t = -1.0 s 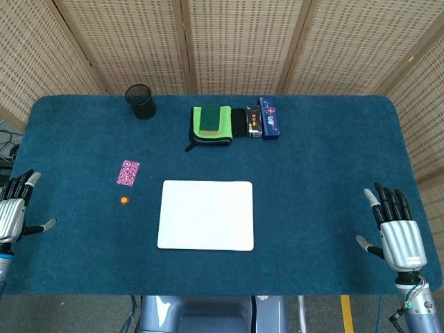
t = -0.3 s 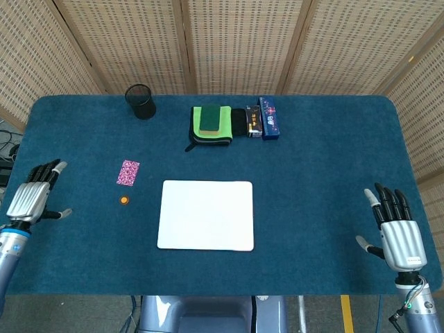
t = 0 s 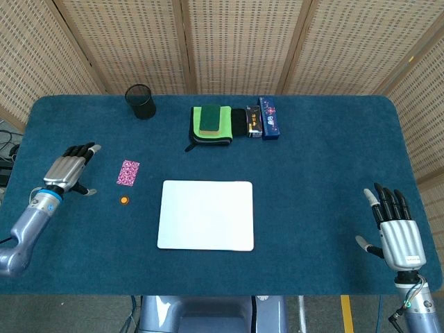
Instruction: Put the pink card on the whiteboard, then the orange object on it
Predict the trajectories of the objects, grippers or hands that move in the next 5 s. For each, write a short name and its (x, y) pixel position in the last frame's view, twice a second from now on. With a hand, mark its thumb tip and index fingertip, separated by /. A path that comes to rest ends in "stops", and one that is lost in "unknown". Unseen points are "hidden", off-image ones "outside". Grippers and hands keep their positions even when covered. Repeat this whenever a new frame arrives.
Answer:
pink patterned card: (128, 173) (128, 173) (128, 173) (128, 173) (128, 173) (128, 172) (127, 169) (126, 164) (149, 176) (176, 200) (191, 203)
left robot hand: (96, 191)/(100, 146) (120, 185)/(126, 149) (123, 185)/(128, 153) (125, 186)/(129, 156) (127, 187)/(131, 158) (128, 187)/(131, 158) (127, 184)/(130, 156) (125, 178)/(128, 152) (146, 184)/(149, 169) (173, 207)/(178, 193) (185, 214)/(197, 192)

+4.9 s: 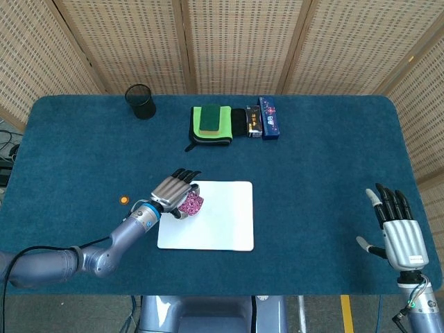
small round orange object: (124, 200) (124, 200) (124, 200) (124, 200) (124, 200) (124, 200) (124, 200) (131, 195) (155, 189) (185, 192) (192, 197)
left robot hand: (186, 215)/(196, 195) (181, 212)/(198, 182) (156, 210)/(169, 182) (127, 210)/(134, 191) (121, 209)/(127, 194) (121, 208)/(126, 192) (122, 207)/(126, 195) (130, 201)/(133, 190) (154, 195)/(158, 184) (184, 199)/(188, 187) (190, 203)/(198, 187)

